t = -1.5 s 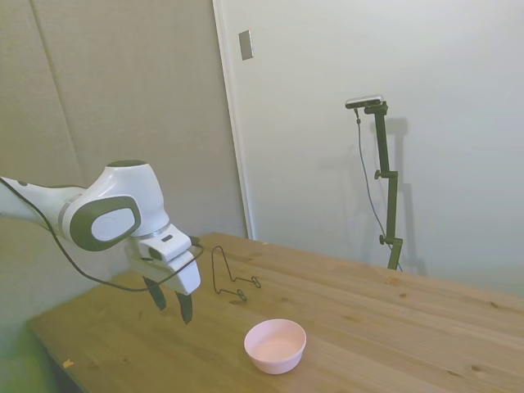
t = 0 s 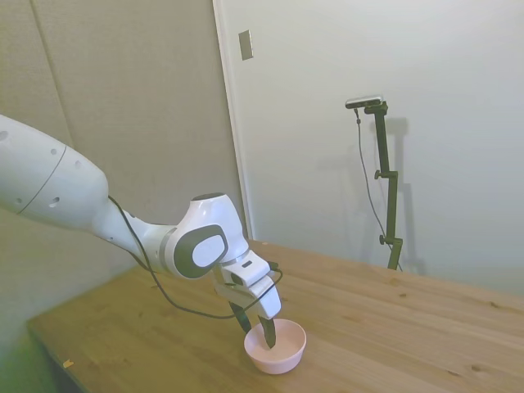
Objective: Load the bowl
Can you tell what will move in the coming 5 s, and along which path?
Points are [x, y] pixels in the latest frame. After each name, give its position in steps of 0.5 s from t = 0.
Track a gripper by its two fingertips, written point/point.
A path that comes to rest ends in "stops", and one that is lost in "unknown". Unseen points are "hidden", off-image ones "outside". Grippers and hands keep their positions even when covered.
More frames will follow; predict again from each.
pink bowl: [275, 346] [275, 346] [271, 330] [267, 313] [260, 291] [250, 261] [240, 252] [235, 255] [235, 262] [236, 267] [235, 270]
robot gripper: [249, 335]/[271, 349] [253, 332]/[269, 342] [250, 316]/[261, 324] [247, 301]/[253, 305] [241, 280]/[244, 282] [230, 249]/[233, 251] [223, 241]/[225, 242] [220, 241]/[223, 242] [220, 247]/[223, 248] [221, 251]/[224, 253] [221, 255]/[223, 256]

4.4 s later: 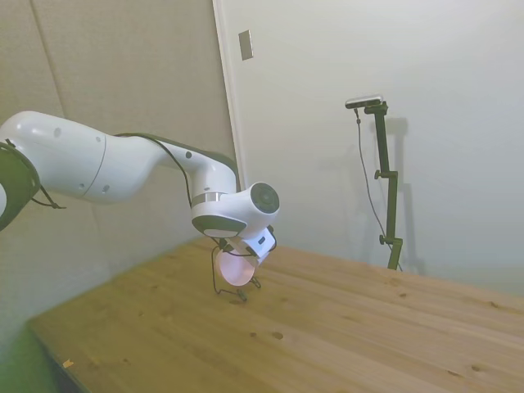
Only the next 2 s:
robot gripper: [221, 251]/[224, 252] [221, 254]/[224, 255] [220, 257]/[223, 259] [217, 258]/[226, 262] [215, 255]/[231, 262]

